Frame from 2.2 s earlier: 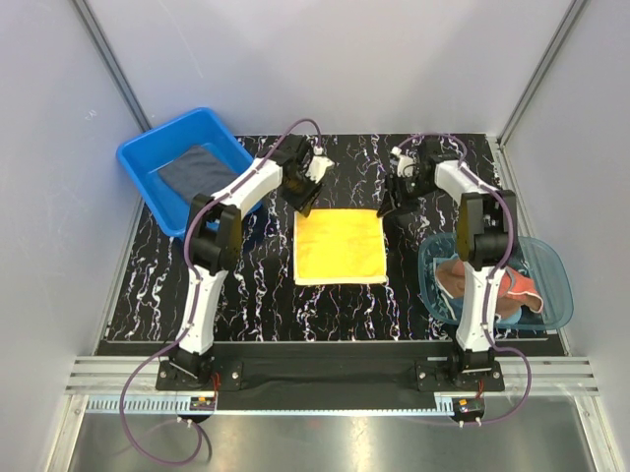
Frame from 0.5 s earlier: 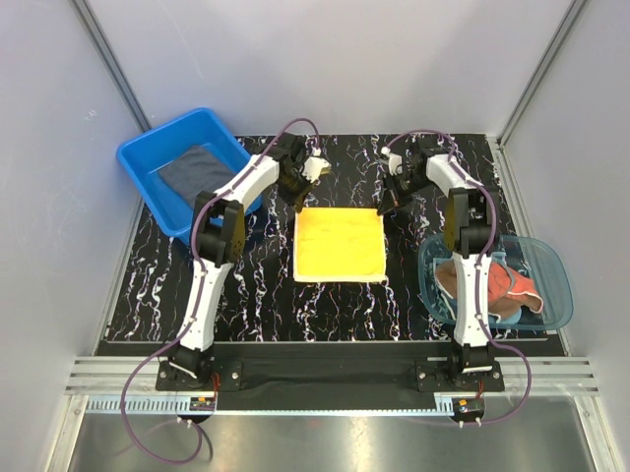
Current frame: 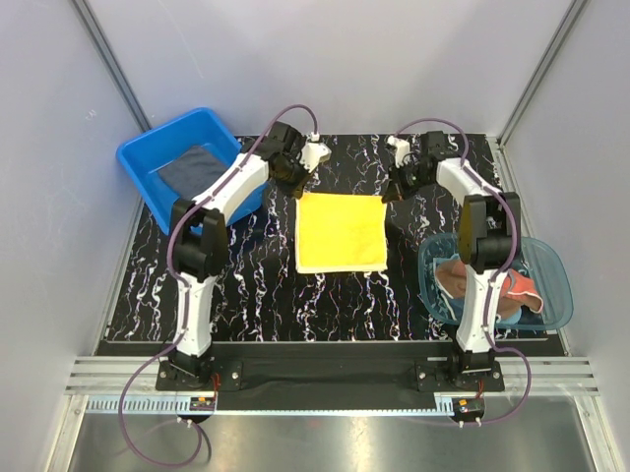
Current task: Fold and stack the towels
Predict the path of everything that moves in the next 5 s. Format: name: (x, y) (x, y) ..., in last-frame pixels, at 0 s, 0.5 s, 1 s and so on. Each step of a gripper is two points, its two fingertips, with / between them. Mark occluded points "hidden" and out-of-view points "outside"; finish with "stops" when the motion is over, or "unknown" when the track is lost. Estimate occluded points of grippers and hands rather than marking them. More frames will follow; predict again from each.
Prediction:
yellow towel: (341, 232) (341, 234) (340, 246) (340, 251) (340, 252) (341, 252) (341, 252) (342, 253) stops
robot's left gripper: (300, 196)/(300, 196) (299, 203)/(299, 203) (296, 226)/(296, 226) (297, 249)/(298, 250) (292, 251)/(300, 259) (289, 250)/(302, 253) (295, 265)/(302, 265) (299, 264)/(299, 264) (298, 265)/(298, 265) (289, 269)/(302, 270) (300, 245)/(311, 246)
robot's right gripper: (384, 201)/(384, 201) (388, 201)/(388, 201) (386, 232)/(386, 232) (384, 243)/(384, 243) (383, 253)/(390, 252) (382, 246)/(389, 248) (382, 261)/(389, 262) (385, 261)/(385, 261) (387, 262)/(387, 262) (386, 266)/(393, 268) (384, 239)/(386, 239)

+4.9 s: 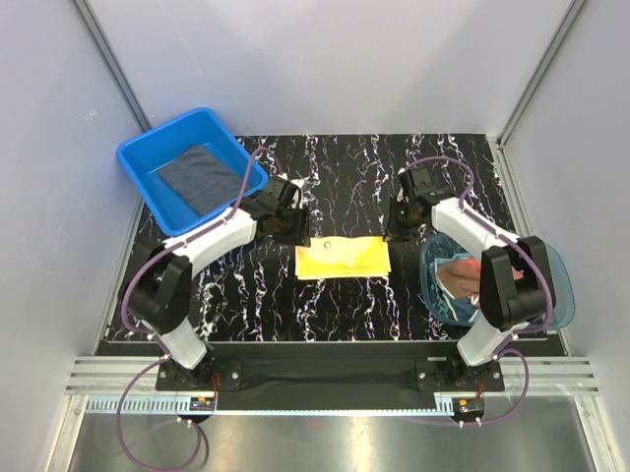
yellow towel: (343, 258) (343, 257) (343, 257) (343, 257) (335, 260) (291, 237) (245, 214) (218, 195) (212, 187) (209, 181) (209, 180)
robot's left gripper: (298, 244)/(310, 245) (297, 255)/(310, 256) (288, 258)/(305, 259) (298, 259)/(308, 258) (294, 261)/(294, 261) (252, 230)/(252, 230) (200, 173)/(200, 173) (182, 160)/(182, 160) (186, 155)/(187, 156) (162, 140)/(191, 149) (249, 147)/(286, 156)
robot's right gripper: (385, 240)/(387, 240) (380, 243)/(382, 243) (370, 219)/(398, 222) (373, 221)/(401, 224) (373, 219)/(401, 221) (370, 221)/(398, 224) (362, 221)/(387, 223) (356, 212)/(380, 215) (349, 199)/(372, 202) (353, 201)/(379, 205) (434, 184)/(464, 199)

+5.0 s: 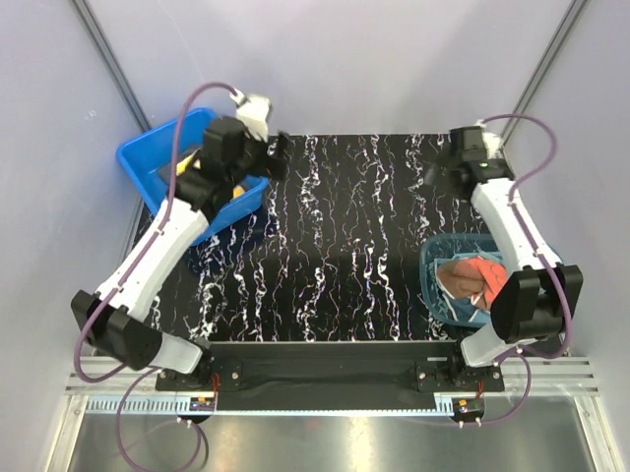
orange and brown bear towel: (489, 286) (489, 286) (482, 272) (482, 271) (483, 271) (466, 228) (385, 155) (328, 242) stops
translucent teal bin: (497, 281) (497, 281) (488, 268) (488, 267) (488, 267) (488, 267) (488, 267) (489, 268) (497, 270) stops
light blue patterned towel: (480, 289) (480, 289) (476, 275) (476, 274) (476, 274) (476, 274) (476, 274) (477, 274) (482, 275) stops
robot's left gripper: (250, 147)/(286, 157) (283, 219)/(313, 228) (286, 221)/(316, 229) (286, 198)/(317, 205) (287, 208)/(316, 216) (283, 209)/(312, 218) (232, 193)/(266, 190) (237, 212)/(268, 211) (265, 232)/(294, 234) (304, 233)/(323, 237) (296, 255)/(315, 254)
robot's right gripper: (434, 185)/(465, 199) (491, 231)/(514, 255) (479, 245)/(496, 261) (486, 228)/(506, 247) (485, 263)/(494, 273) (525, 203)/(525, 203) (410, 124)/(410, 124) (363, 250)/(379, 255) (392, 257)/(411, 262) (373, 228)/(391, 231) (336, 186)/(348, 188)

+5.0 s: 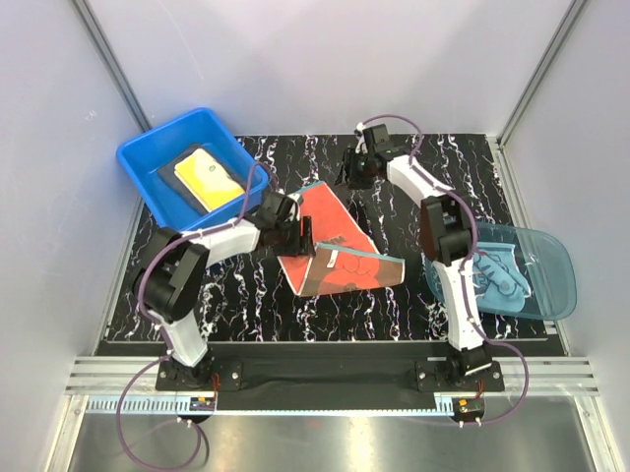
orange and brown bear towel: (331, 245) (332, 246) (333, 249) (335, 252) (336, 255) (336, 255) (336, 255) (336, 254) (349, 194) (365, 213) (356, 218)
robot's left gripper: (296, 255)/(315, 255) (290, 265)/(308, 263) (281, 248)/(301, 245) (278, 209)/(300, 208) (280, 217)/(297, 219) (288, 208)/(302, 210) (296, 211)/(300, 211) (302, 213)/(302, 213) (285, 144)/(285, 144) (305, 182)/(305, 182) (290, 127)/(290, 127)
robot's right gripper: (336, 186)/(348, 188) (318, 183)/(329, 184) (330, 191)/(330, 191) (363, 225)/(363, 225) (374, 224)/(374, 224) (374, 224)/(374, 224) (373, 224)/(373, 224) (371, 212)/(371, 212) (402, 140)/(402, 140) (431, 170)/(431, 170) (419, 118)/(419, 118)

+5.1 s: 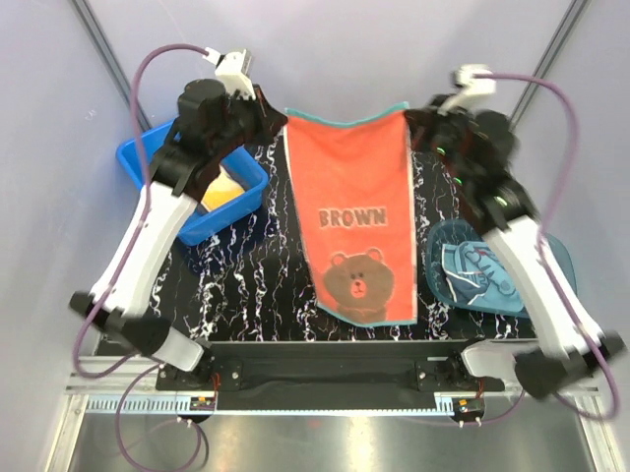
orange and brown bear towel: (354, 218) (339, 211) (331, 216) (326, 231) (326, 239) (326, 239) (326, 239) (329, 240) (328, 246) stops
robot's left gripper: (286, 118)/(286, 118) (298, 148)/(298, 148) (297, 147)/(297, 147) (289, 177)/(289, 177) (284, 207)/(284, 207) (269, 231)/(278, 233) (272, 246)/(282, 247) (279, 261)/(285, 261) (279, 277)/(286, 277) (285, 277)/(287, 277) (284, 277)/(285, 277)
robot's right gripper: (407, 111)/(407, 111) (381, 141)/(381, 141) (383, 160)/(383, 160) (368, 193)/(368, 193) (368, 230)/(368, 230) (361, 264)/(368, 264) (361, 256)/(368, 257) (374, 253)/(382, 253) (373, 251)/(382, 251) (373, 274)/(380, 276) (375, 276)/(375, 276)

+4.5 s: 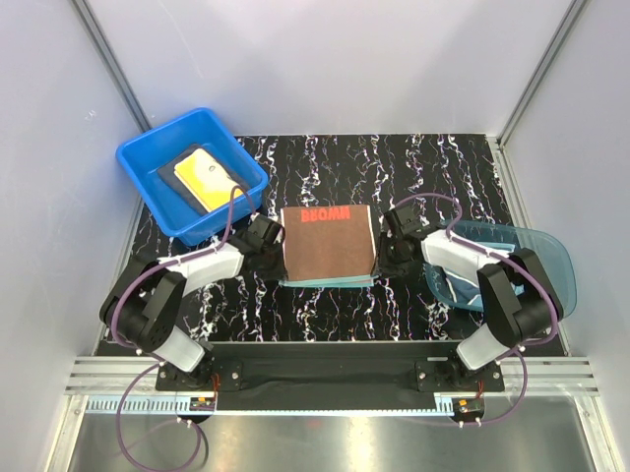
robot's left gripper: (285, 277)/(287, 277) (284, 277)/(285, 277) (284, 271)/(284, 271) (284, 277)/(285, 277) (286, 275)/(286, 275) (286, 274)/(286, 274) (274, 266)/(274, 266) (271, 253)/(271, 253) (268, 276)/(268, 276) (273, 272)/(273, 272) (275, 285)/(275, 285)
robot's right gripper: (373, 274)/(380, 276) (375, 276)/(375, 276) (375, 273)/(375, 273) (375, 271)/(375, 271) (375, 270)/(375, 270) (375, 269)/(375, 269) (366, 279)/(366, 279) (357, 269)/(357, 269) (358, 288)/(358, 288) (367, 283)/(367, 283) (369, 293)/(369, 293)

